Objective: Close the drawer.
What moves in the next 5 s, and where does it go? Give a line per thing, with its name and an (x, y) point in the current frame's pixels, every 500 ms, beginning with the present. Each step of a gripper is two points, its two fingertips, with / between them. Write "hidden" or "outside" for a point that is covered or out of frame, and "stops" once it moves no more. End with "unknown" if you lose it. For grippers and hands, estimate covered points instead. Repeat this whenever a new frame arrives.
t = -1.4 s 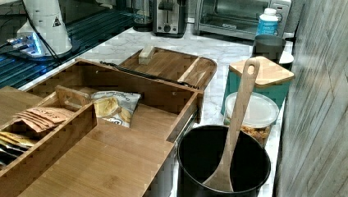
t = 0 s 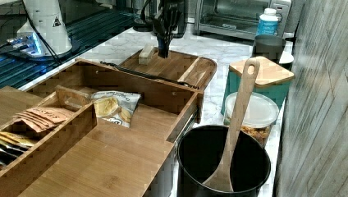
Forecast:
wooden drawer with black handle: (119, 102) (119, 102) (119, 102) (119, 102) (106, 114) (90, 130) (72, 147) (64, 154) stops
bag of chips: (114, 108) (114, 108) (114, 108) (114, 108) (102, 120) (89, 132) hidden hidden hidden hidden hidden
black robot gripper: (164, 58)/(162, 56) (163, 73)/(162, 71) (158, 77)/(158, 75) (153, 79)/(153, 76) (143, 89)/(143, 87) (132, 103)/(132, 100) (122, 118)/(122, 115) (118, 124)/(118, 121) stops

